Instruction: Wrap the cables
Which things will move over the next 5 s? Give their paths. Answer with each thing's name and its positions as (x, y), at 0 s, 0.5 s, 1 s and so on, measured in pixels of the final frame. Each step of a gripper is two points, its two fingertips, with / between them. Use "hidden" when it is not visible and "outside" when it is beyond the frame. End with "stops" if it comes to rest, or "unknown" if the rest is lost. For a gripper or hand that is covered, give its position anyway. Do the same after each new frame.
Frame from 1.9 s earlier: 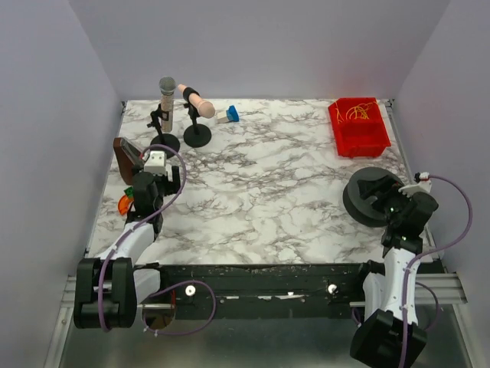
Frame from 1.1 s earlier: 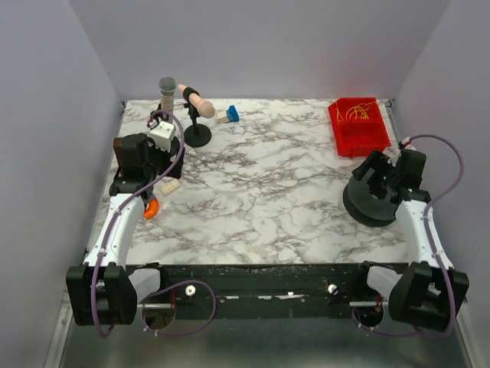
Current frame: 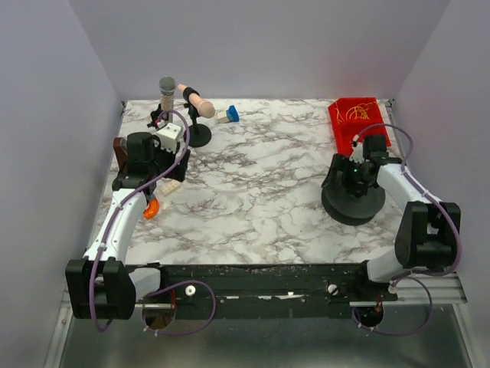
dark grey spool: (353, 195) (321, 190) (288, 184) (279, 182) stops
thin yellow cable: (358, 113) (358, 113) (358, 113) (358, 113) (358, 113) (358, 113) (361, 105) (373, 95) (341, 183) (276, 208) (266, 192)
robot's left gripper: (162, 157)/(187, 166) (160, 159)/(185, 168) (162, 152)/(187, 163) (162, 160)/(186, 169) (163, 161)/(187, 169) (163, 160)/(187, 168) (160, 158)/(185, 167) (160, 156)/(186, 168) (174, 154)/(198, 171) (198, 126)/(217, 152) (226, 121)/(241, 145)
robot's right gripper: (322, 186)/(344, 192) (266, 162)/(285, 158) (320, 64)/(346, 53) (325, 94)/(342, 80) (329, 97)/(340, 86) (334, 92)/(334, 92) (356, 51)/(356, 51) outside (428, 16)/(428, 16) (291, 112)/(291, 112) (248, 107)/(248, 107)

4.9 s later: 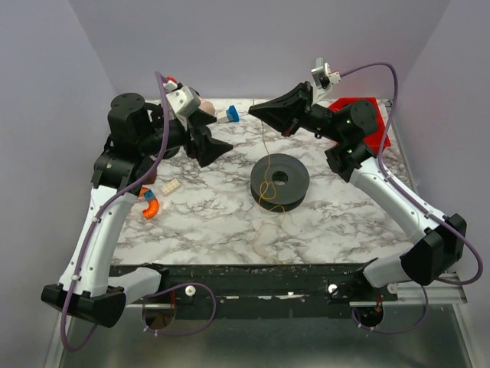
dark grey spool: (279, 182) (279, 182) (279, 182) (279, 182) (279, 182) (280, 173) (276, 170) (265, 183) (264, 190) (263, 197) (258, 196)
thin yellow cable: (266, 192) (264, 192) (259, 194) (245, 203) (235, 209) (233, 209) (232, 211) (230, 216) (233, 222) (236, 228) (236, 228)
robot's left gripper: (218, 120)/(234, 145) (250, 127)/(260, 149) (261, 128)/(265, 136) (241, 135)/(241, 135) (224, 151)/(224, 151) (220, 151)/(220, 151) (214, 151)/(214, 151) (226, 170)/(226, 170) (248, 193)/(248, 193) (253, 199)/(253, 199) (248, 204)/(248, 204)
robot's right gripper: (250, 108)/(250, 108) (249, 96)/(249, 96) (246, 97)/(246, 97) (273, 115)/(291, 108) (293, 182)/(310, 188) (291, 178)/(291, 178) (277, 172)/(277, 172) (277, 189)/(277, 189) (276, 195)/(276, 195) (274, 205)/(272, 196) (275, 208)/(270, 184)

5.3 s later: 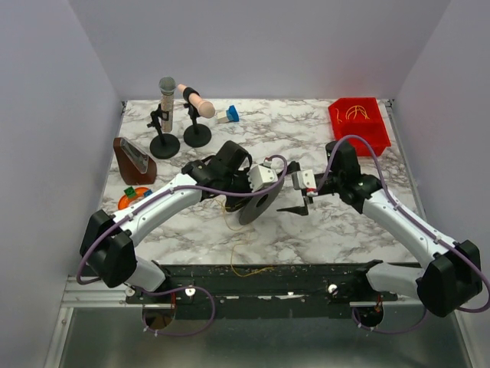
dark grey spool: (255, 195) (258, 191) (260, 188) (262, 187) (263, 186) (264, 185) (263, 187) (258, 190) (255, 193) stops
robot's left gripper: (249, 202)/(249, 202) (248, 200)/(248, 200) (249, 200)/(249, 200) (251, 196)/(251, 196) (250, 195)/(250, 195) (251, 196)/(252, 197) (249, 191)/(253, 199) (246, 162)/(259, 186) (232, 170)/(246, 191) (245, 178)/(254, 192) (252, 183)/(255, 186)
robot's right gripper: (277, 209)/(271, 178) (274, 194)/(272, 166) (275, 180)/(270, 156) (270, 175)/(267, 166) (268, 171)/(267, 169) (269, 171)/(269, 171) (269, 170)/(269, 170) (264, 166)/(264, 166) (258, 172)/(258, 172) stops

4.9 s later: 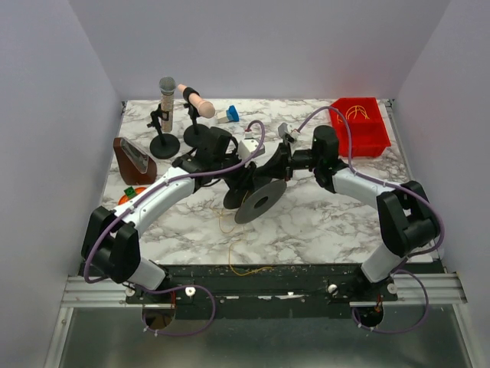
dark grey spool: (254, 194) (254, 190) (244, 151) (226, 103) (211, 88) (194, 76) (162, 91) (212, 174) (234, 172) (249, 131) (243, 98)
thin yellow cable: (234, 226) (233, 224) (232, 211) (223, 184) (215, 170) (222, 147) (232, 114) (278, 119) (290, 110) (272, 123) (253, 124)
robot's left gripper: (250, 180)/(255, 188) (255, 182)/(255, 182) (237, 141)/(237, 141) (209, 87)/(209, 87) (197, 78)/(197, 78) (172, 67)/(172, 67) (149, 85)/(149, 85) (208, 170)/(208, 170) (233, 169)/(233, 169) (244, 115)/(244, 115) (213, 57)/(213, 57)
robot's right gripper: (256, 174)/(256, 174) (257, 176)/(256, 170) (266, 144)/(278, 119) (236, 187)/(246, 166) (226, 210)/(238, 193) (272, 165)/(272, 165) (303, 113)/(303, 113) (355, 52)/(355, 52) (323, 50)/(323, 50) (271, 102)/(271, 102) (240, 181)/(240, 181)

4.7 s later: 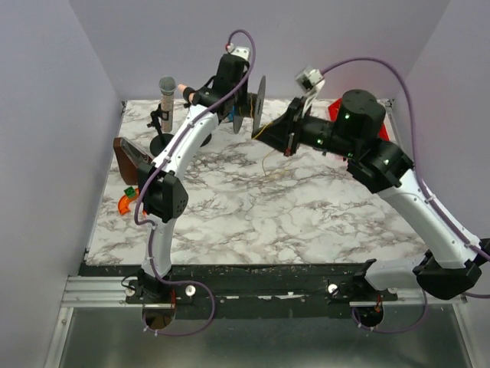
dark grey spool: (250, 105) (238, 92) (227, 80) (234, 173) (249, 146) (262, 75) (254, 107) (247, 139) (244, 162) (255, 142) (257, 117)
thin yellow cable: (261, 130) (248, 119) (234, 108) (261, 139) (269, 140) (265, 125) (263, 136) (261, 147) (260, 155) (262, 142) (258, 122)
robot's left gripper: (238, 94)/(238, 94) (209, 39)/(209, 39) (199, 60)/(199, 60) (224, 165)/(224, 165) (242, 137)/(242, 137) (246, 68)/(246, 68) (236, 53)/(236, 53) (239, 135)/(239, 135) (241, 149)/(241, 149) (248, 130)/(248, 130) (245, 102)/(245, 102)
robot's right gripper: (252, 134)/(252, 134) (239, 182)/(239, 182) (272, 141)/(272, 141) (289, 92)/(289, 92) (269, 119)/(269, 119) (246, 156)/(246, 156) (248, 163)/(248, 163) (275, 126)/(275, 126) (272, 136)/(272, 136) (266, 141)/(266, 141) (236, 151)/(236, 151)

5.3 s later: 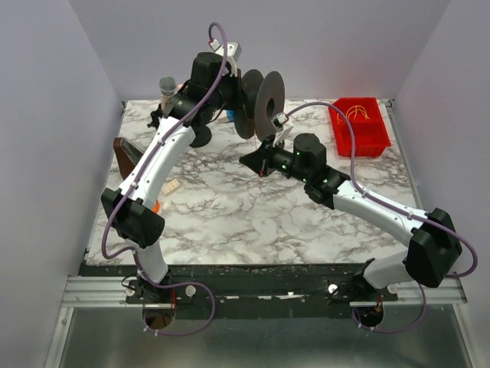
dark grey spool: (259, 106) (263, 98) (253, 137) (234, 189) (246, 198) (257, 203) (257, 205) (257, 205) (258, 205) (268, 204) (272, 201)
thin yellow cable: (256, 113) (260, 107) (253, 139) (227, 190) (244, 196) (256, 202) (257, 204) (257, 205) (258, 205) (268, 203) (272, 201)
robot's left gripper: (245, 96)/(245, 96) (246, 88)/(246, 88) (238, 122)/(238, 122) (233, 175)/(233, 175) (244, 186)/(244, 186) (250, 187)/(250, 187) (252, 189)/(252, 189) (252, 189)/(252, 189) (253, 190)/(253, 190) (264, 187)/(264, 187) (265, 184)/(267, 185)
robot's right gripper: (240, 159)/(240, 159) (253, 170)/(253, 170) (273, 160)/(273, 160) (269, 162)/(269, 162) (266, 172)/(266, 172) (280, 174)/(289, 170) (294, 197)/(308, 201) (291, 201)/(292, 202) (288, 177)/(288, 177) (277, 169)/(277, 169) (266, 164)/(266, 164)

